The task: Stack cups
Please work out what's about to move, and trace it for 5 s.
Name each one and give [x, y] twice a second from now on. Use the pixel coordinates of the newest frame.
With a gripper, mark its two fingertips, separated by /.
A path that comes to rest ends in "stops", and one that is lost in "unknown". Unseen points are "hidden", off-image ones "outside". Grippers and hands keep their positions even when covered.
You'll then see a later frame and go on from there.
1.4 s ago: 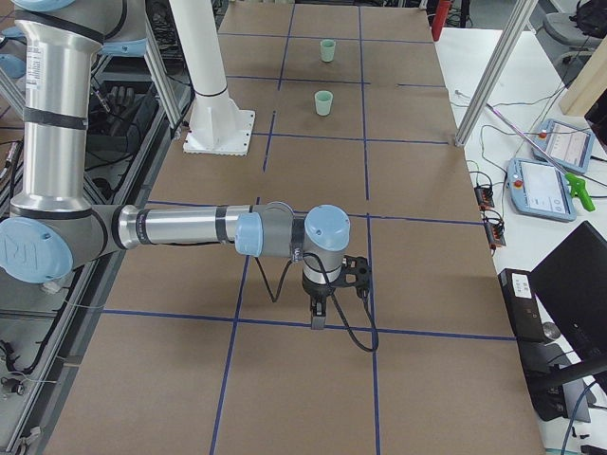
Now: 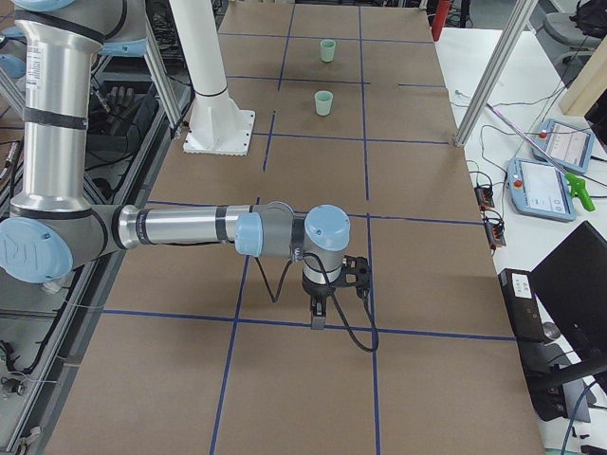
pale green cup: [327, 50] [327, 50] [327, 50] [327, 50] [327, 50] [333, 56] [340, 62] [338, 70] [331, 78] [325, 87] [324, 97]
right gripper: outside outside [335, 37]/[335, 29] [332, 42]/[332, 36] [329, 47]/[328, 43] [333, 52]/[332, 48] [339, 56]/[337, 53] [336, 64]/[334, 61] [329, 73]/[327, 70] [323, 81]/[321, 78] [325, 82]/[317, 75]

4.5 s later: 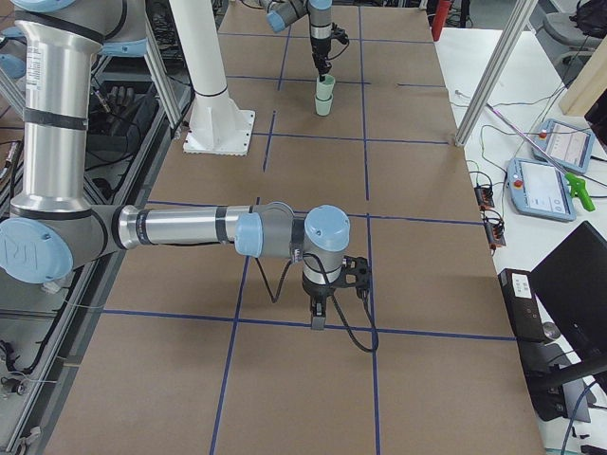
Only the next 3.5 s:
right gripper: [322, 82]/[321, 79] [325, 82]/[317, 74] [331, 58]/[326, 50] [337, 33]/[336, 24] outside outside outside outside

